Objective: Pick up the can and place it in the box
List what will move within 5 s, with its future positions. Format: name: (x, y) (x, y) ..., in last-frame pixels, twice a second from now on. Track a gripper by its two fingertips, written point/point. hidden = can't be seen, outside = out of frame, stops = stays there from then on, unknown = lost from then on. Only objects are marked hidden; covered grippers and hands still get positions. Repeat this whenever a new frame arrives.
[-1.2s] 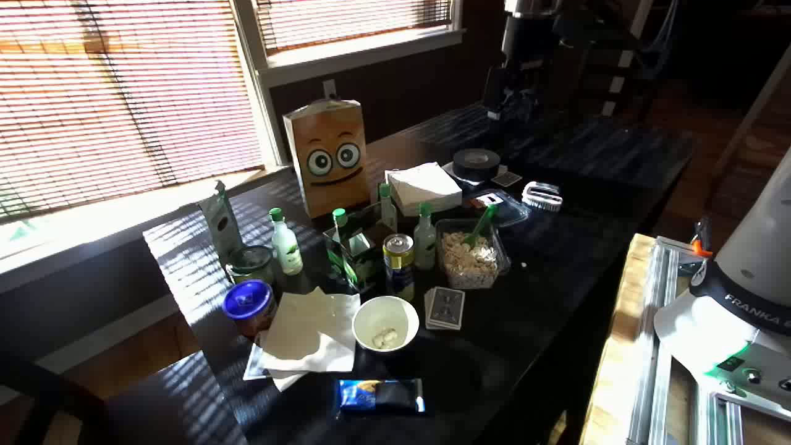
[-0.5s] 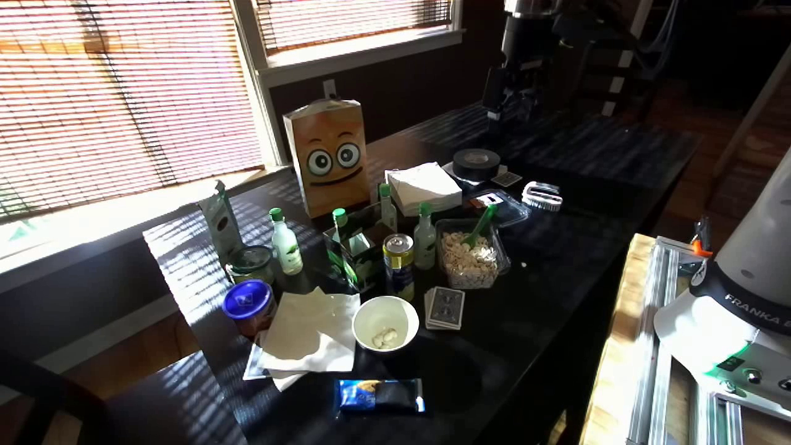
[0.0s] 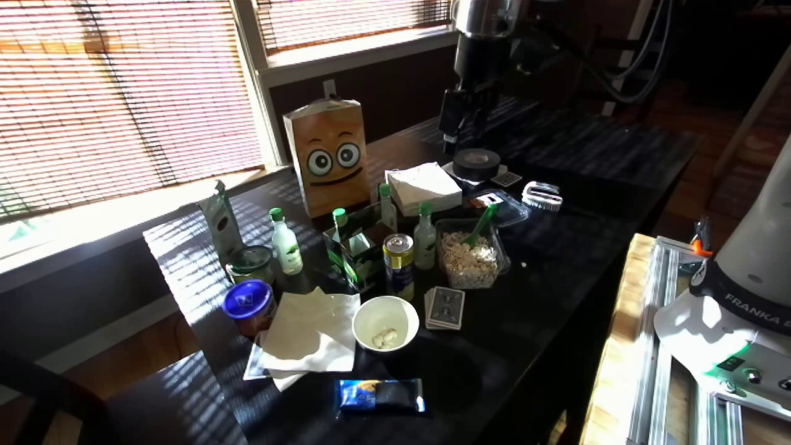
yellow and blue can: (399, 268) (399, 268) (399, 268) (399, 268) (399, 268) (400, 268) (400, 268) (400, 262) (398, 233) (394, 203) (375, 167)
robot gripper: (449, 153)/(477, 138) (406, 196)/(435, 178) (398, 211)/(428, 192) (397, 241)/(426, 217) (385, 260)/(416, 236) (386, 263)/(412, 243) (388, 265)/(409, 248) (390, 259)/(406, 245) (387, 225)/(404, 211) (383, 189)/(400, 176) (365, 149)/(383, 137)

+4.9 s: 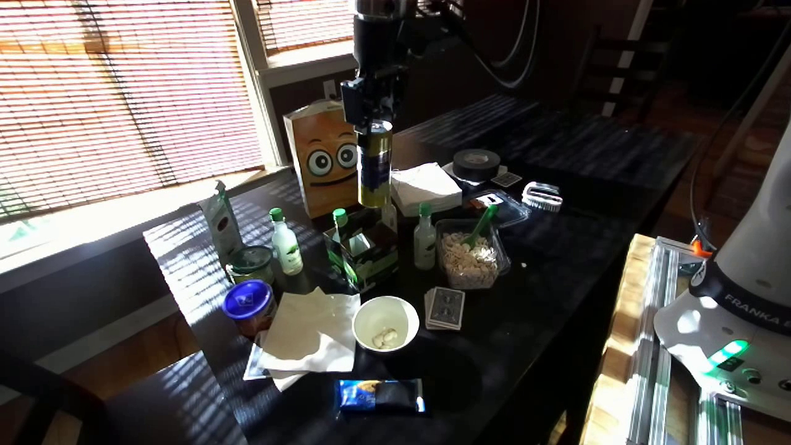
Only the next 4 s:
yellow and blue can: (374, 164) (380, 184) (386, 198) (383, 200) (381, 205) (380, 216) (381, 229) (383, 238) (384, 246)
robot gripper: (365, 146)/(382, 135) (370, 166)/(387, 154) (377, 182)/(394, 171) (373, 187)/(390, 175) (371, 193)/(389, 180) (370, 204)/(387, 192) (370, 219)/(387, 207) (372, 230)/(389, 217) (373, 239)/(391, 226)

